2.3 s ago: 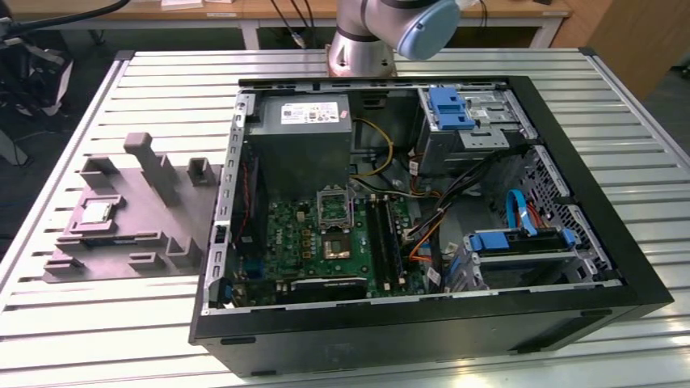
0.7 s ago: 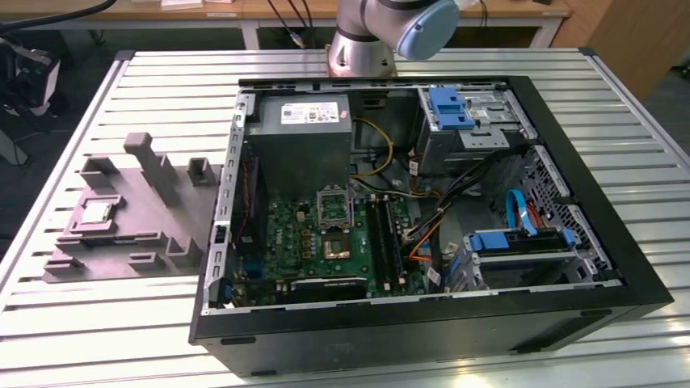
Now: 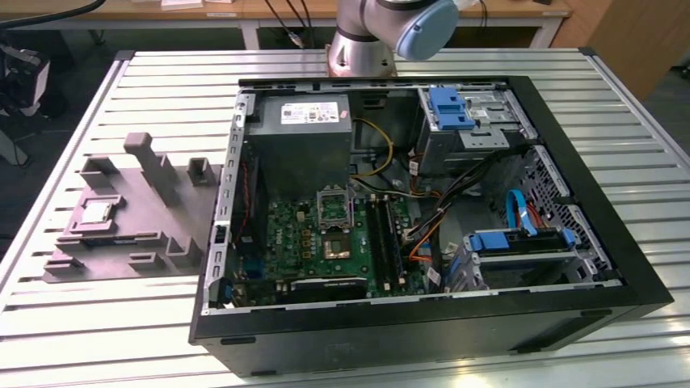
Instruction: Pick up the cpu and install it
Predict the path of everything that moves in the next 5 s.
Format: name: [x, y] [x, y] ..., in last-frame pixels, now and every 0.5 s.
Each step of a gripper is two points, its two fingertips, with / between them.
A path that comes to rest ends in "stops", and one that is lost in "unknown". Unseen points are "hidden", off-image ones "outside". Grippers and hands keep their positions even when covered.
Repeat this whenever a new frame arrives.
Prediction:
gripper: [44, 135]/[44, 135] [39, 136]/[38, 136] [32, 136]/[32, 136] [27, 137]/[26, 137] [26, 137]/[25, 137] [26, 137]/[25, 137] [26, 137]/[25, 137] [35, 136]/[16, 137] [41, 135]/[8, 136] [46, 134]/outside [48, 132]/outside

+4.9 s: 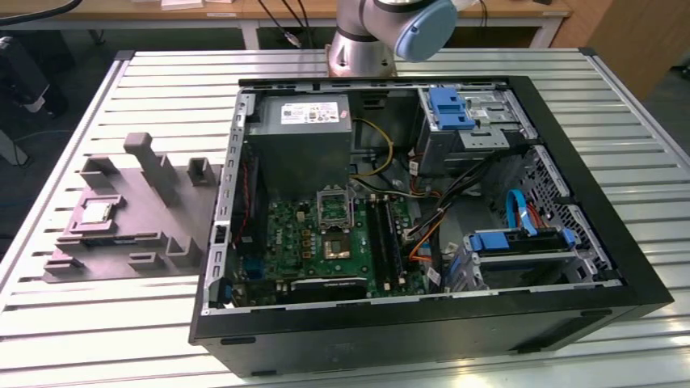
gripper: [48, 132]/outside [50, 132]/outside [50, 133]/outside [51, 134]/outside [54, 133]/outside [54, 132]/outside [52, 135]/outside [53, 137]/outside [54, 139]/[3, 144] [54, 142]/[6, 146] [56, 143]/[8, 148]

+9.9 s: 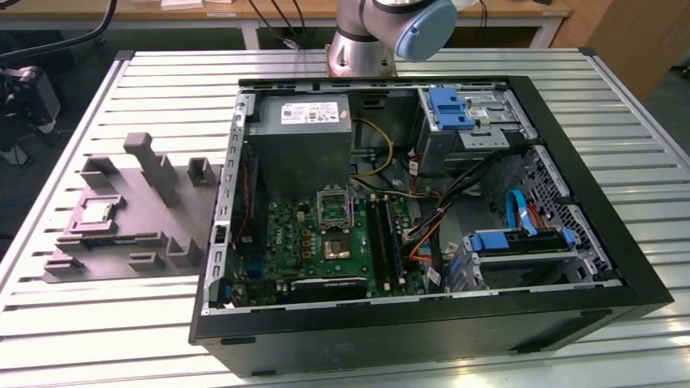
gripper: [59, 151]/[19, 155] [60, 152]/[20, 156] [61, 154]/[22, 157] [63, 156]/[24, 159] [64, 156]/[25, 160] [65, 159]/[26, 162] [67, 161]/[28, 164] [68, 162]/[29, 165] [69, 163]/[31, 166] [72, 166]/[34, 170] [73, 168]/[35, 171]

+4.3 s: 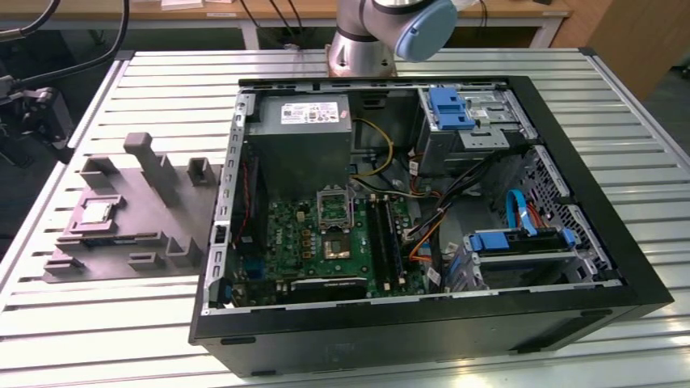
gripper: [71, 165]/[33, 168] [73, 167]/[35, 171] [74, 168]/[36, 172] [75, 169]/[37, 173] [75, 170]/[38, 173] [77, 171]/[40, 174] [80, 174]/[42, 177] [83, 178]/[47, 181] [86, 181]/[50, 184] stops

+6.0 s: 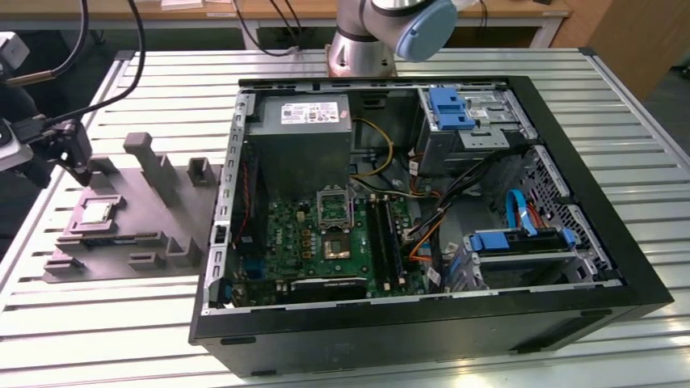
gripper: [90, 187]/[55, 191] [94, 191]/[58, 195] [98, 194]/[64, 197] [100, 195]/[65, 198] [101, 197]/[67, 199] [102, 198]/[68, 200] [103, 200]/[70, 202] [104, 201]/[71, 203] [105, 204]/[72, 206] [106, 207]/[73, 209] [108, 209]/[75, 211]

